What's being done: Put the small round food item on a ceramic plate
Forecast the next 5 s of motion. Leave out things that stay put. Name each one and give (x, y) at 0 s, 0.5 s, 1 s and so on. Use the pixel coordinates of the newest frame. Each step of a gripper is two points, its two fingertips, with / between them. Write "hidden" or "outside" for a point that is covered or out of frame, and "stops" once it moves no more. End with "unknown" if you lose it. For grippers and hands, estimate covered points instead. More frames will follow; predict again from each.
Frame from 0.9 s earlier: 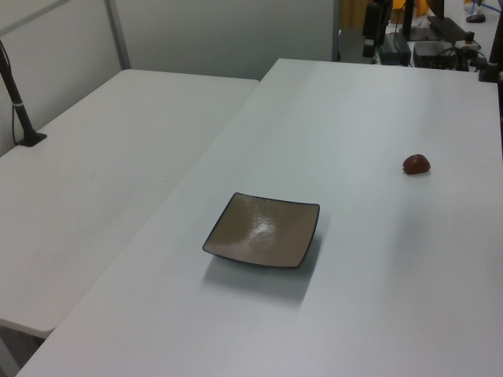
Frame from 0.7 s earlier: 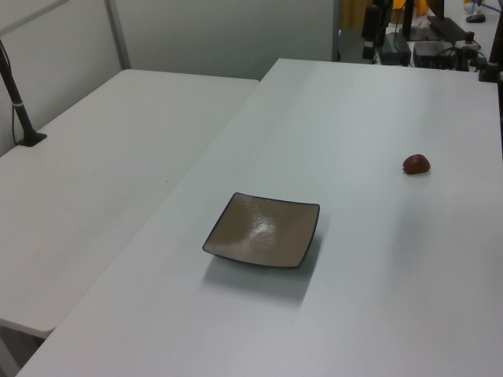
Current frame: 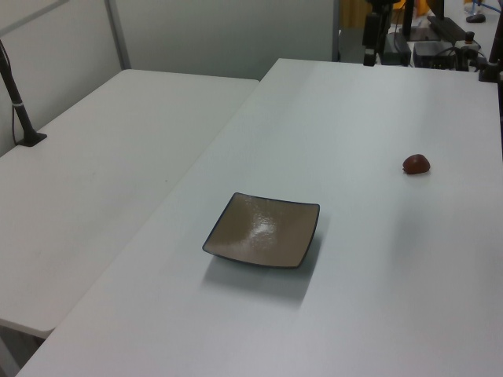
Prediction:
small round reddish-brown food item: (417, 164) (417, 164) (417, 164) (417, 164) (417, 164) (417, 164) (417, 164) (416, 162) (405, 142) (380, 113) (353, 110)
gripper: (379, 56)/(371, 69) (378, 76)/(387, 90) (383, 100)/(393, 115) (388, 119)/(400, 135) (400, 141)/(412, 159) (405, 153)/(418, 171) (408, 161)/(420, 178) (413, 166)/(417, 172) (401, 147)/(404, 152) (376, 110)/(378, 115) (352, 111)/(352, 115)

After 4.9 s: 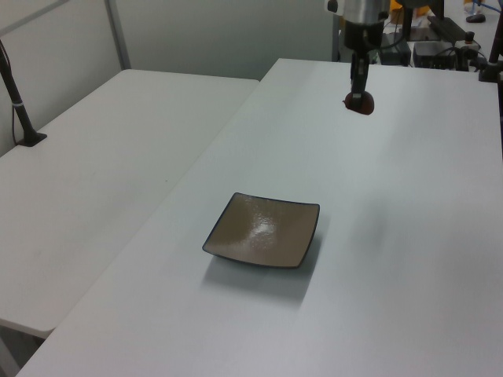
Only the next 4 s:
small round reddish-brown food item: (359, 103) (326, 141) (294, 184) (273, 217) (264, 230) (259, 235) stops
gripper: (355, 107)/(355, 111) (330, 135)/(328, 140) (289, 188)/(286, 193) (269, 224)/(266, 229) (264, 227)/(258, 235) (264, 209)/(250, 227) (290, 139)/(274, 153) (357, 69)/(340, 81) (379, 66)/(368, 79)

